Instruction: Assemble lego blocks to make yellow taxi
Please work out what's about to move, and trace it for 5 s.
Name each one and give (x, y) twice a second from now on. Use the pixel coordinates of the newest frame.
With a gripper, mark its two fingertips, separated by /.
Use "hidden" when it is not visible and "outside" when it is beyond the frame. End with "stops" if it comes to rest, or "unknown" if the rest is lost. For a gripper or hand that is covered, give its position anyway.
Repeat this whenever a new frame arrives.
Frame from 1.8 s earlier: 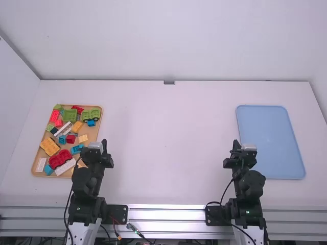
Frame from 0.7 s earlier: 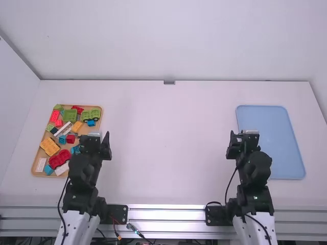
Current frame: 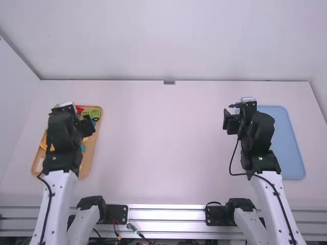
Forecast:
yellow lego car base with wheels: (50, 146) (50, 146) (50, 146) (50, 146) (50, 146) (50, 146) (51, 146) (50, 142) (99, 118) (158, 139) (167, 148)
robot's left gripper: (71, 122)/(90, 117) (32, 136)/(51, 122) (32, 151)/(48, 137) (37, 153)/(53, 141) (42, 155)/(57, 144) (46, 151)/(59, 142) (48, 152)/(59, 145) (47, 153)/(57, 145) (87, 116)/(98, 116) (159, 137)/(161, 147) (164, 142)/(163, 153)
robot's right gripper: (225, 111)/(244, 109) (221, 100)/(244, 97) (220, 97)/(244, 93) (220, 97)/(244, 93) (220, 97)/(244, 93) (220, 97)/(244, 93) (220, 98)/(244, 93) (220, 98)/(244, 93) (217, 98)/(240, 94) stops

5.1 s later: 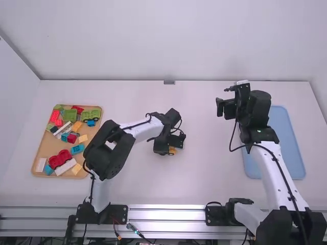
robot's left gripper: (164, 143)/(163, 153) (163, 138)/(161, 156) (134, 115)/(143, 131) (105, 126)/(119, 140) (75, 146)/(94, 156) (63, 156)/(83, 162) (69, 155)/(84, 162) (70, 158)/(85, 166) (71, 159)/(84, 166) (66, 156)/(85, 164) (68, 156)/(86, 164)
robot's right gripper: (217, 99)/(240, 94) (217, 99)/(240, 94) (217, 99)/(240, 94) (217, 98)/(240, 93) (218, 95)/(241, 90) (218, 92)/(242, 87) (219, 89)/(243, 84) stops

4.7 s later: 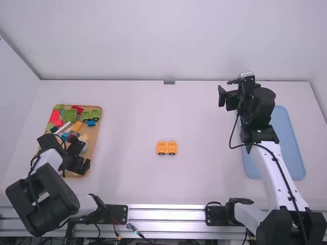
robot's left gripper: (70, 160)/(89, 167) (67, 156)/(86, 164) (73, 164)/(86, 169) (71, 163)/(85, 169) (72, 165)/(85, 171) (77, 163)/(87, 169) (76, 164)/(87, 168) (73, 168)/(86, 172) (76, 166)/(85, 172) (79, 168)/(82, 170) (76, 163)/(80, 165)

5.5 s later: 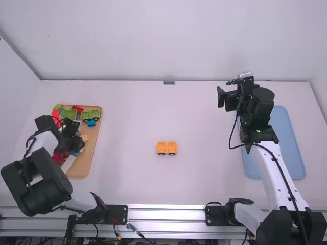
small light yellow brick: (80, 148) hidden hidden hidden (143, 148) stops
robot's left gripper: (78, 144)/(82, 145) (117, 132)/(120, 135) (142, 137)/(142, 142) (144, 140)/(144, 145) (145, 144)/(145, 148) (143, 141)/(143, 159) (146, 121)/(146, 141) (148, 131)/(145, 151) (144, 134)/(143, 153) stops
robot's right gripper: (218, 87)/(243, 82) (218, 89)/(242, 83) (217, 92)/(241, 87) (217, 93)/(241, 87) (217, 93)/(241, 87) (217, 93)/(241, 87) (214, 96)/(237, 90) (188, 122)/(200, 106) (179, 144)/(182, 125) (172, 149)/(172, 129) (173, 153)/(176, 134)

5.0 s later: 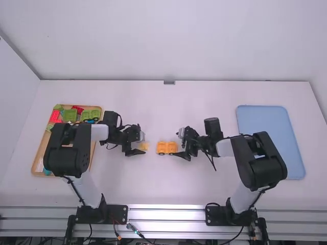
small light yellow brick: (144, 146) (143, 147) (144, 146) (146, 143) (146, 144) (146, 144) (147, 143) (146, 142) (145, 140) (150, 140) (155, 140)
robot's left gripper: (145, 135)/(145, 152) (144, 142)/(144, 152) (144, 145)/(144, 149) (146, 142)/(146, 144) (144, 132)/(149, 149) (144, 133)/(148, 150) (145, 138)/(148, 146) (146, 141)/(146, 143) (144, 141)/(144, 144) (151, 138)/(151, 141) (160, 142)/(160, 145)
robot's right gripper: (173, 153)/(176, 134) (173, 154)/(176, 135) (173, 154)/(176, 135) (171, 155)/(174, 136) (172, 155)/(175, 136) (171, 154)/(175, 135) (171, 154)/(175, 135) (171, 154)/(175, 135) (172, 154)/(175, 136) (170, 156)/(173, 137) (168, 155)/(170, 137)

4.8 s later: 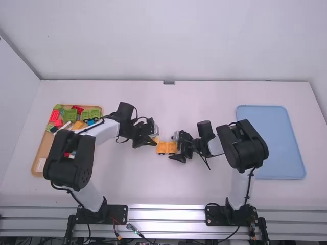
small light yellow brick: (154, 140) (156, 141) (158, 143) (160, 145) (160, 146) (160, 146) (161, 144) stops
robot's left gripper: (156, 139)/(156, 142) (161, 141)/(161, 145) (161, 143)/(161, 147) (161, 143)/(161, 147) (162, 144)/(162, 147) (161, 140)/(161, 150) (162, 141)/(162, 147) (162, 143)/(162, 147) (164, 141)/(164, 145) (164, 141)/(164, 146) (166, 143)/(166, 148)
robot's right gripper: (169, 156)/(171, 138) (168, 155)/(169, 137) (168, 151)/(168, 142) stops

